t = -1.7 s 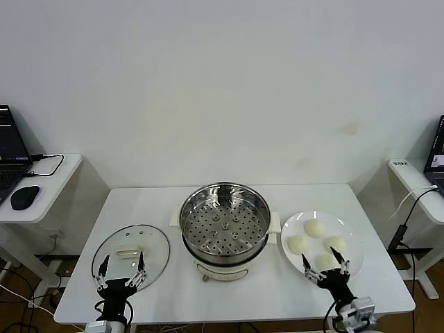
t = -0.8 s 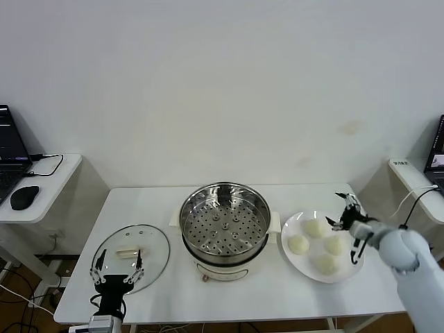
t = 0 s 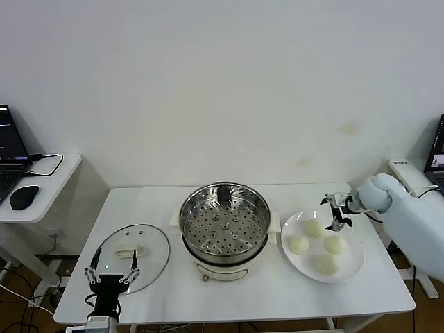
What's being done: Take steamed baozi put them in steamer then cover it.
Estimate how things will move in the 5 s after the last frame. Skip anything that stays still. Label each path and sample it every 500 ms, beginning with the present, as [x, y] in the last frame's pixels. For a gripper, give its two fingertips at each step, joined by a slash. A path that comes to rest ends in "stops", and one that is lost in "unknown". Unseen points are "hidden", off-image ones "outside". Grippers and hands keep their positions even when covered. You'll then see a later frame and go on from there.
white baozi: [315, 228] [315, 228] [314, 228] [305, 218] [291, 201] [276, 185] [250, 186] [221, 198] [220, 201] stops
robot's left gripper: [100, 248]/[134, 250] [101, 247]/[135, 249] [101, 247]/[135, 248] [101, 246]/[136, 247] [104, 244]/[138, 246] [103, 241]/[137, 243] [98, 241]/[133, 242] [95, 242]/[130, 243] [95, 241]/[130, 242] [94, 239]/[130, 240] [100, 236]/[135, 239]
robot's right gripper: [324, 208]/[327, 230] [322, 215]/[326, 238] [317, 219]/[321, 238] [317, 220]/[320, 236] [318, 198]/[321, 215] [279, 169]/[284, 187] [231, 181]/[242, 198] [215, 193]/[230, 205] [213, 194]/[233, 204] [226, 178]/[245, 195] [290, 181]/[301, 207]

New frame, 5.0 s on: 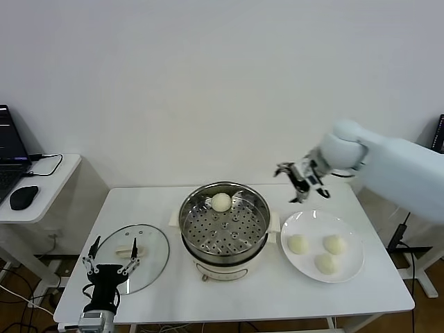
white baozi: [298, 244] [298, 244] [298, 244] [298, 244] [298, 243] [300, 236] [307, 212] [271, 192] [224, 202] [203, 213] [202, 216]
robot's left gripper: [100, 236]/[135, 239] [98, 238]/[134, 240] [96, 238]/[131, 240] [95, 238]/[130, 240] [96, 239]/[131, 240] [96, 237]/[131, 239] [101, 233]/[136, 236] [95, 232]/[131, 235] [92, 234]/[127, 235] stops
robot's right gripper: [290, 181]/[301, 207] [314, 215]/[322, 241] [307, 226]/[314, 250] [297, 231]/[303, 254] [297, 233]/[302, 252] [301, 229]/[306, 247] [309, 195]/[313, 214] [261, 179]/[264, 199] [216, 196]/[218, 217] [207, 206]/[209, 226] [210, 202]/[213, 227]

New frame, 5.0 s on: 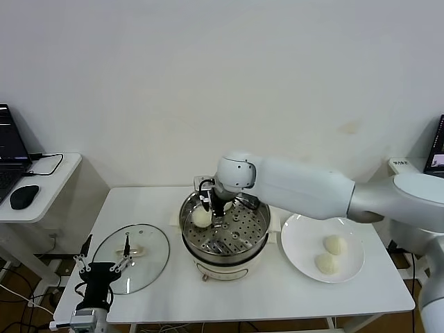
white baozi: [327, 264] [327, 264] [327, 264] [327, 264] [327, 263] [326, 263] [326, 262] [322, 241] [317, 219] [279, 198] [237, 209]
robot's right gripper: [210, 202]/[213, 227] [222, 191]/[228, 216] [280, 194]/[290, 221] [328, 227]/[338, 254] [335, 248]/[345, 274] [331, 250]/[339, 276] [325, 255]/[330, 274] [326, 250]/[330, 265] [317, 212]/[321, 228] [271, 183]/[276, 200] [226, 206]/[237, 220]

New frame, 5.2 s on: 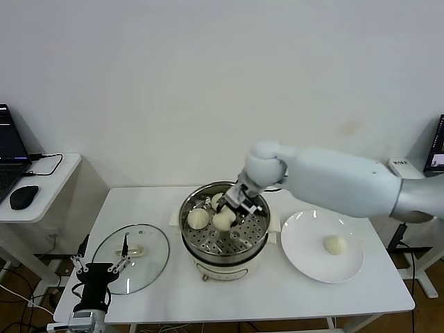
white baozi: [224, 219] [223, 225] [221, 230] [220, 236] stops
white baozi: [335, 245] [335, 245] [335, 245] [335, 245] [335, 245] [335, 245] [335, 245] [335, 244] [333, 243] [329, 224] [293, 195]
robot's right gripper: [218, 218]/[231, 230] [215, 231]/[231, 241] [213, 222]/[238, 236] [259, 195]/[277, 218] [320, 202]/[331, 227] [341, 221]/[349, 245] [339, 232]/[345, 256] [336, 235]/[341, 257] [335, 236]/[338, 253] [334, 213]/[337, 231] [293, 183]/[295, 203]

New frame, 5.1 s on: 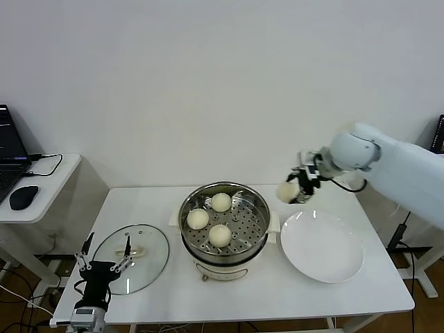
white baozi: [288, 191] [261, 203] [243, 212] [242, 215] stops
robot's left gripper: [93, 233]/[128, 236] [92, 233]/[127, 236] [90, 233]/[126, 235] [90, 233]/[126, 235] [92, 231]/[127, 234] [98, 234]/[132, 237] [99, 235]/[133, 240] [118, 248]/[135, 263] [123, 248]/[130, 264] [125, 237]/[129, 253] [125, 229]/[129, 245]
robot's right gripper: [285, 182]/[288, 203] [251, 194]/[252, 214] [245, 206]/[247, 225] [244, 202]/[246, 225] [249, 187]/[247, 213] [264, 174]/[248, 197] [313, 197]/[288, 209] [350, 236]/[323, 239] [365, 258]/[336, 257] [369, 269]/[340, 267] [367, 273]/[338, 272]

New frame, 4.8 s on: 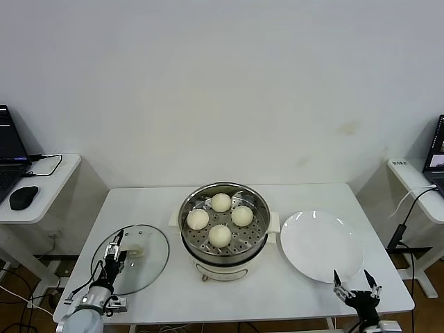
glass lid: [130, 259] [130, 259] [128, 256] [127, 245] [126, 233] [159, 223] [189, 219] [212, 216] [223, 216] stops
robot's left gripper: [124, 231]/[128, 247] [126, 231]/[130, 242] [128, 237]/[128, 239] [114, 229]/[115, 231] [115, 208]/[116, 209] [157, 197]/[158, 199] [189, 191]/[189, 193] [212, 185]/[212, 187] [226, 188]/[226, 190] [225, 190]/[225, 192] [225, 191]/[225, 193]
robot's right gripper: [368, 273]/[339, 271] [364, 274]/[335, 273] [361, 276]/[333, 275] [355, 273]/[326, 274] [350, 272]/[321, 274] [343, 275]/[314, 277] [335, 274]/[307, 277] [328, 275]/[301, 279] [327, 276]/[300, 281] [323, 276]/[296, 281] [321, 277]/[294, 282]

